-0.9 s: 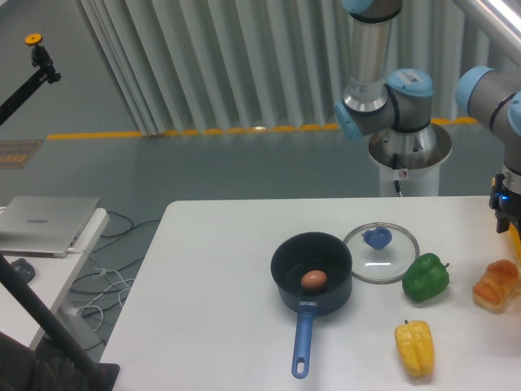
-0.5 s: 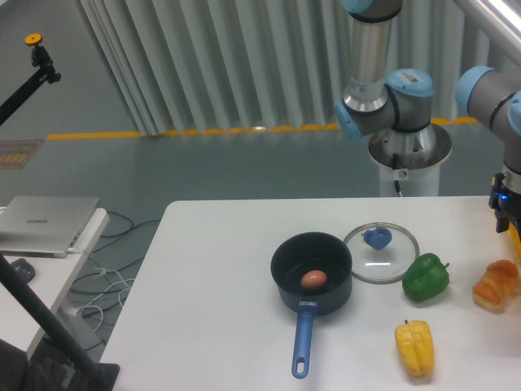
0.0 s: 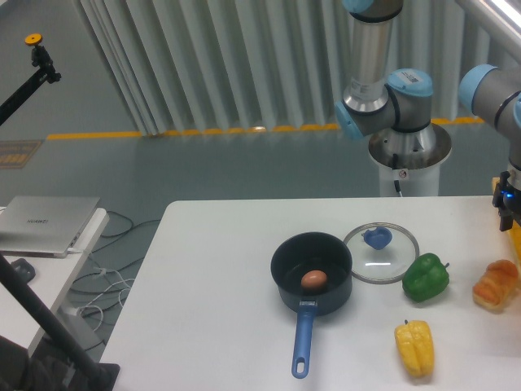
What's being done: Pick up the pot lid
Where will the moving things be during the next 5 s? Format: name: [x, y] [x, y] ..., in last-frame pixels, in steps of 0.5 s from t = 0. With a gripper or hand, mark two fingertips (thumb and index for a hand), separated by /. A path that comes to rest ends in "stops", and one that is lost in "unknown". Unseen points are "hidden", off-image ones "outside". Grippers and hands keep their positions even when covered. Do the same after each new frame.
dark saucepan with blue handle: [311, 283] [311, 283] [311, 283] [311, 283] [311, 283] [311, 283] [311, 283] [310, 283] [289, 286] stops
brown egg: [313, 280] [313, 280] [313, 280] [313, 280] [313, 280] [313, 280] [313, 280] [315, 281] [293, 288] [289, 285] [288, 284]
robot gripper: [505, 230]/[519, 253] [491, 218]/[519, 239] [438, 213]/[475, 236] [383, 211]/[422, 234] [355, 207]/[386, 229] [353, 204]/[380, 227] [354, 212]/[380, 236] [357, 218]/[384, 244] [363, 226]/[389, 250] [363, 229]/[390, 253] [363, 231]/[389, 254]
human hand: outside outside outside outside outside outside [302, 334]/[317, 358] [296, 339]/[304, 354] [282, 343]/[291, 357] [281, 342]/[292, 356] outside

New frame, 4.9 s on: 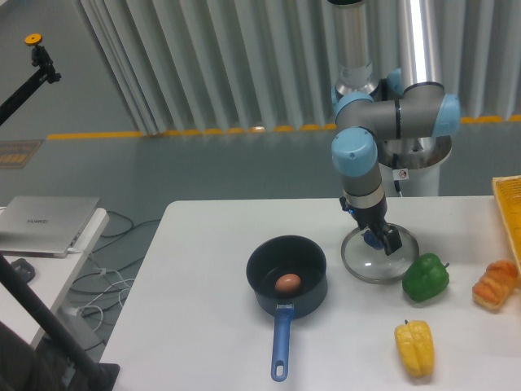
glass pot lid with blue knob: [381, 253] [381, 253] [381, 253] [383, 253] [382, 249] [390, 245] [399, 240] [417, 238] [431, 236] [445, 234] [456, 232]
robot gripper: [363, 231]/[389, 254] [363, 232]/[390, 255] [364, 233]/[390, 257] [368, 236]/[386, 251] [367, 232]/[385, 248] [375, 226]/[394, 241] [383, 220]/[403, 234] [400, 218]/[421, 231] [413, 215]/[435, 229] [427, 212]/[450, 226] [438, 210]/[461, 224]

